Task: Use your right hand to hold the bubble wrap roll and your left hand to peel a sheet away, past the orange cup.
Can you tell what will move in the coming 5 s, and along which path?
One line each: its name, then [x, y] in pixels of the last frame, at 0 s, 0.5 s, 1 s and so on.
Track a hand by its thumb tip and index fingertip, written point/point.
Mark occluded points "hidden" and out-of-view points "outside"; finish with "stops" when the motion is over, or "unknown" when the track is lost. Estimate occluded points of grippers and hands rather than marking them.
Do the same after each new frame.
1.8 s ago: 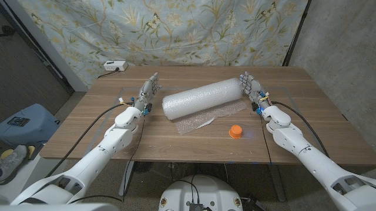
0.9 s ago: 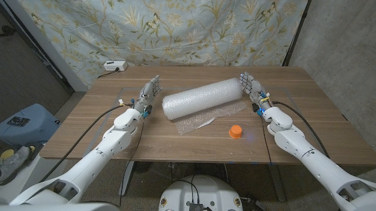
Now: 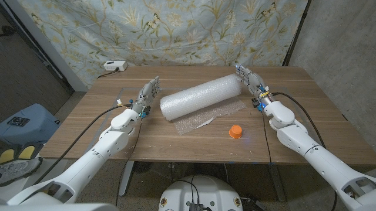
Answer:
right hand: [240, 66]/[236, 67] [236, 64]/[232, 65] [235, 66]/[231, 67] [235, 66]/[231, 66] [233, 64]/[229, 63] [229, 62]/[224, 60] [222, 65]/[218, 59] [214, 71]/[210, 61] [207, 77]/[202, 63] [201, 83]/[195, 65] [199, 88]/[190, 66]

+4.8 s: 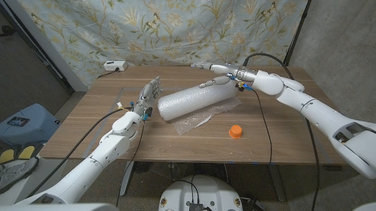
right hand: [199, 87]/[191, 66] [198, 90]/[187, 66] [196, 94]/[184, 66] [197, 94]/[184, 68] [200, 93]/[186, 69] [200, 95]/[186, 72] [200, 98]/[187, 75] [201, 99]/[188, 78] [203, 101]/[189, 81] [203, 104]/[190, 84] [204, 107]/[191, 88]

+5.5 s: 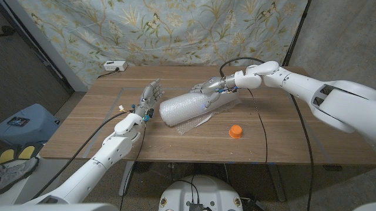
bubble wrap roll: [200, 105] [200, 105] [199, 105] [198, 106] [197, 106] [196, 105] [198, 104] [201, 102] [203, 101] [205, 98] [207, 94]
left hand: [159, 79]/[161, 85] [161, 79]/[163, 85] [161, 80]/[163, 85] [161, 80]/[164, 86] [161, 81]/[164, 86] [161, 81]/[164, 86] [161, 80]/[165, 85] [162, 79]/[167, 85] stops
right hand: [204, 108]/[191, 91] [203, 109]/[190, 92] [202, 109]/[189, 94] [201, 109]/[188, 95] [199, 109]/[188, 96] [199, 109]/[188, 95] [200, 107]/[189, 94] [202, 105]/[191, 92] [203, 101]/[194, 89] [205, 98]/[196, 86] [206, 94]/[199, 82]

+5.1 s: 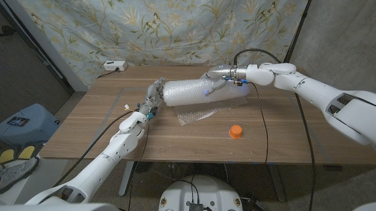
bubble wrap roll: [207, 94] [208, 91] [209, 88] [211, 86] [212, 84] [213, 82] [214, 81] [216, 79] [218, 77] [218, 75] [217, 74]
left hand: [163, 77]/[169, 82] [164, 77]/[169, 81] [165, 77]/[170, 81] [166, 76]/[171, 81] [167, 75]/[171, 80] [168, 75]/[172, 79] stops
right hand: [206, 94]/[200, 81] [207, 91]/[202, 78] [208, 88]/[204, 75] [208, 86]/[207, 72] [209, 83]/[210, 69] [210, 80]/[212, 67] [211, 77]/[215, 65] [212, 73]/[218, 62] [214, 68]/[221, 59] [214, 66]/[222, 58] [212, 64]/[221, 56]

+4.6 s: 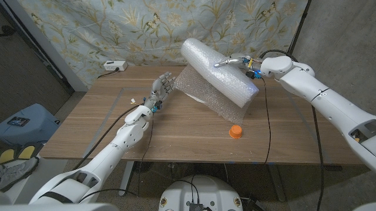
bubble wrap roll: [218, 75] [217, 73] [215, 71] [214, 70] [215, 70] [216, 71] [216, 70] [216, 68] [216, 66] stops
left hand: [169, 72]/[175, 77] [169, 72]/[175, 78] [174, 73]/[179, 78] [178, 73]/[183, 78] [183, 74]/[187, 78] [183, 75]/[188, 79] [185, 76]/[190, 80] [187, 78]/[192, 81] [191, 78]/[194, 82] [197, 76]/[197, 81] [203, 76]/[201, 80]
right hand: [214, 66]/[222, 57] [212, 63]/[220, 56] [211, 60]/[219, 54] [209, 59]/[219, 53] [210, 59]/[220, 53] [212, 60]/[221, 54] [212, 59]/[222, 54] [213, 57]/[222, 52] [213, 55]/[222, 50] stops

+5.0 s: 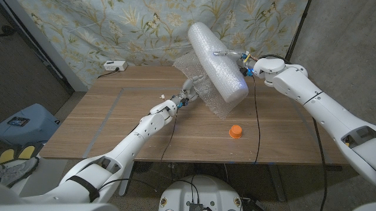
bubble wrap roll: [216, 64] [217, 66] [217, 68] [217, 71] [218, 73] [218, 75] [219, 77] [220, 79] [220, 80] stops
left hand: [203, 76]/[201, 80] [203, 80]/[201, 83] [201, 81]/[200, 83] [199, 82]/[198, 84] [197, 82]/[197, 84] [196, 81]/[195, 83] [193, 80]/[193, 83] [191, 79]/[191, 82] [190, 79]/[190, 82] stops
right hand: [213, 53]/[223, 49] [214, 55]/[224, 50] [214, 57]/[224, 53] [214, 59]/[224, 55] [215, 61]/[225, 57] [217, 63]/[227, 60] [219, 65]/[228, 62] [221, 66]/[230, 65] [223, 68]/[231, 67] [224, 70]/[232, 69] [225, 71]/[233, 71]

